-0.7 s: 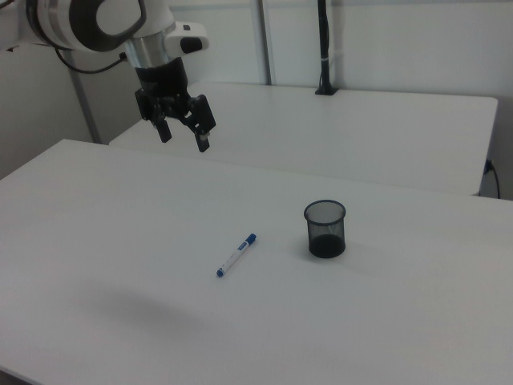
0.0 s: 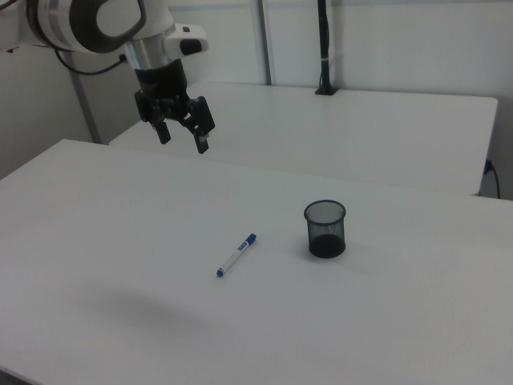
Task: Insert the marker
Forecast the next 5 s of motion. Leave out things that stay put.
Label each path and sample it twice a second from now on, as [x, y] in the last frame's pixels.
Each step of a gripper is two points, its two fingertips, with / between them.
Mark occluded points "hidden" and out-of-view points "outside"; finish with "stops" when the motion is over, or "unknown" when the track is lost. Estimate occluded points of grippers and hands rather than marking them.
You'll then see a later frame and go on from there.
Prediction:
blue and white marker: [236, 255] [236, 255] [236, 255] [236, 255] [237, 255] [238, 252] [240, 250] [266, 229] [295, 205] [324, 181] [329, 192]
gripper: [204, 150]/[169, 142] [204, 151]/[169, 143] [225, 174]/[185, 170] [256, 204]/[223, 198] [261, 230]/[232, 222] [258, 247]/[237, 241] [253, 244]/[248, 242] [278, 191]/[273, 189] [322, 150]/[317, 148] [343, 160]/[337, 157] [343, 173]/[338, 170]

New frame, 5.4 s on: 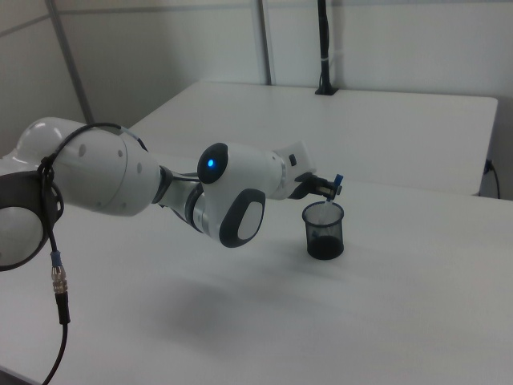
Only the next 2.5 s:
blue and white marker: [328, 206] [325, 215] [323, 224] stops
gripper: [339, 190]/[334, 187] [344, 180]/[327, 174] [340, 165]/[309, 154] [290, 146]/[259, 133] [209, 161]/[183, 146] [200, 163]/[172, 151]

